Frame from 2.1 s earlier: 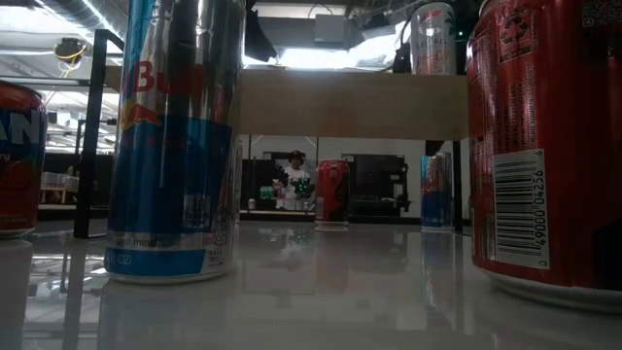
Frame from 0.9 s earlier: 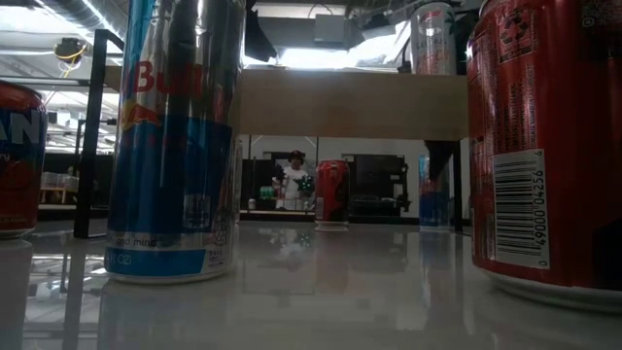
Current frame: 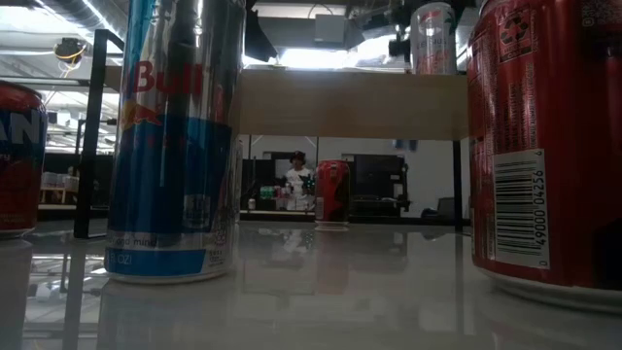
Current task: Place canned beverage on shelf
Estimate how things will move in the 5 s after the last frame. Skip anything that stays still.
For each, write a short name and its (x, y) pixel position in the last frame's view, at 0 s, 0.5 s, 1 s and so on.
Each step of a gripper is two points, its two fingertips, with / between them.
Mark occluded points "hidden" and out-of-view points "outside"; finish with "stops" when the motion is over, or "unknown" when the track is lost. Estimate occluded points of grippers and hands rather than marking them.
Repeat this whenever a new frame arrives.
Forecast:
blue and silver Red Bull can: (409, 115) (382, 40) (353, 0) (375, 6) (398, 21) (400, 24) stops
robot's left gripper: (270, 62)/(276, 58) (270, 62)/(276, 58) (276, 55)/(281, 50) (294, 30)/(297, 21) (323, 34)/(326, 24) (335, 50)/(338, 40) (337, 47)/(340, 37) stops
robot's right gripper: (405, 105)/(409, 105) (385, 22)/(388, 31) outside outside outside/(391, 14) (412, 5)/(393, 28) (413, 4)/(392, 29) (414, 2)/(390, 31) outside/(388, 24) outside outside

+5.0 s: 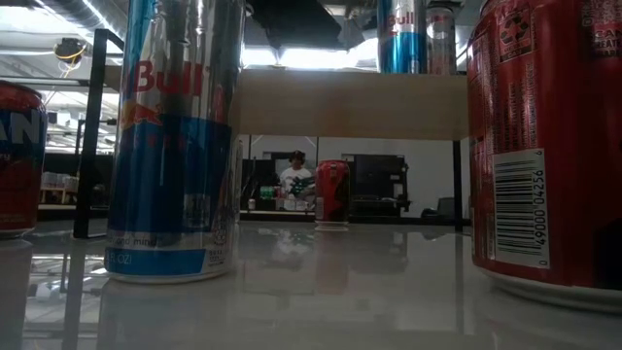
blue and silver Red Bull can: (402, 27) (402, 27) (402, 27) (402, 27) (397, 28) (395, 29) (391, 30) (390, 31) (382, 36) (377, 50) (377, 51)
robot's left gripper: (338, 46)/(340, 36) (338, 46)/(340, 36) (341, 40)/(345, 32) (358, 60)/(364, 53) (363, 53)/(369, 45) (365, 47)/(371, 38) (361, 54)/(366, 46) (360, 53)/(364, 45) (357, 56)/(363, 49) (352, 66)/(358, 61) (351, 68)/(358, 63)
robot's right gripper: outside outside outside/(480, 12) (456, 6)/(454, 30) (417, 24)/(422, 42) (411, 30)/(417, 47) (410, 29)/(416, 46) (408, 29)/(415, 45) (398, 39)/(408, 53) (387, 54)/(401, 63) (387, 55)/(400, 63)

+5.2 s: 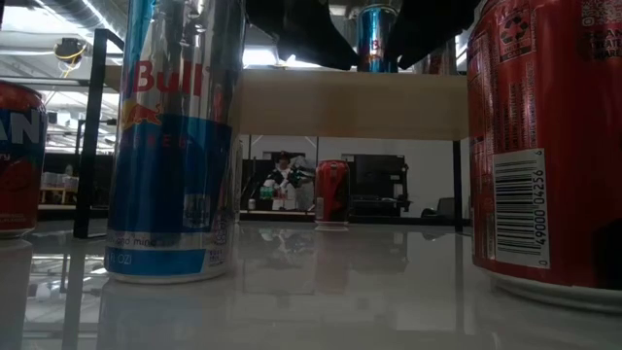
blue and silver Red Bull can: (377, 52) (377, 52) (374, 52) (363, 54) (363, 54) (363, 54) (363, 54) (363, 54) (363, 59) (361, 64) (361, 65)
robot's left gripper: (351, 68)/(357, 64) (345, 79)/(350, 75) (345, 78)/(350, 75) (341, 83)/(347, 80) (341, 84)/(346, 81) (331, 91)/(336, 88) (342, 70)/(347, 61) (366, 68)/(374, 58) (362, 75)/(371, 67) (359, 81)/(368, 74) (359, 78)/(367, 71)
robot's right gripper: (388, 55)/(400, 63) (396, 60)/(407, 67) (385, 56)/(399, 61) (369, 57)/(384, 63) (371, 57)/(385, 66) (389, 58)/(397, 74) (413, 37)/(412, 58) (451, 23)/(441, 49) (461, 15)/(449, 45) stops

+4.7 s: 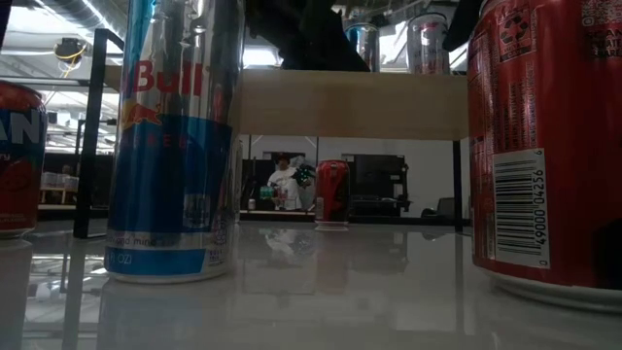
robot's left gripper: (358, 83)/(367, 76) (349, 56)/(357, 46) (301, 3)/outside outside (236, 56)/(255, 51) (228, 104)/(249, 101) (227, 138)/(248, 137) (218, 153)/(239, 154) (216, 156)/(238, 156) (215, 159)/(236, 160) (222, 158)/(235, 158)
robot's right gripper: (458, 16)/(447, 44) (457, 16)/(446, 44) (456, 14)/(445, 43) (446, 16)/(439, 42) stops

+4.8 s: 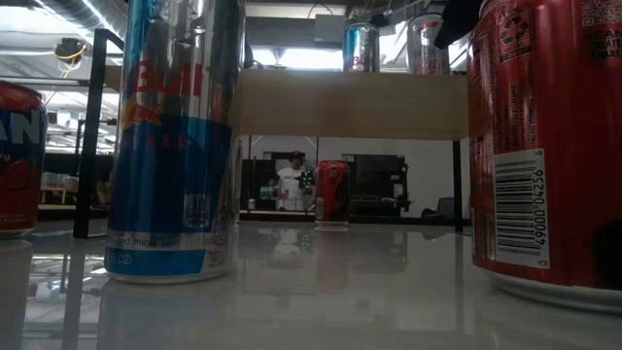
silver Diet Coke can: (222, 183) hidden hidden (248, 36) (273, 0) (284, 2) (276, 14) (272, 22) stops
robot's left gripper: (220, 159)/(236, 159) (223, 143)/(236, 142) (218, 79)/(231, 72) (216, 7)/outside outside outside (276, 8)/outside (283, 9)/outside (283, 10)/outside (282, 11)/outside outside
robot's right gripper: (446, 17)/(439, 41) (446, 17)/(438, 41) (446, 17)/(438, 41) (440, 15)/(435, 40) (431, 11)/(427, 35) outside/(411, 20) outside/(408, 17) outside/(408, 17) outside/(408, 17) outside/(408, 17) outside/(406, 14)

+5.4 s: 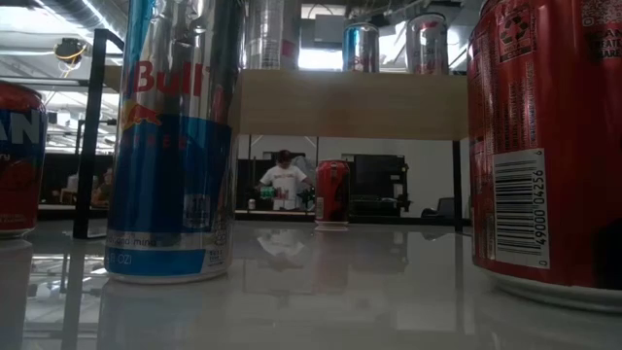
robot's left gripper: (200, 13)/outside (216, 33)/outside (241, 27)/outside (246, 30)/(242, 2) (246, 30)/(242, 2) (244, 44)/(244, 27) (229, 46)/(224, 25) (245, 36)/(243, 14) (246, 42)/(243, 27) (234, 25)/outside (247, 31)/(244, 16)
robot's right gripper: outside outside/(347, 7) outside/(340, 11) outside/(335, 9) outside/(301, 20) outside/(295, 15) outside/(308, 13) (292, 4)/(305, 23) outside/(291, 4) outside/(302, 13) outside

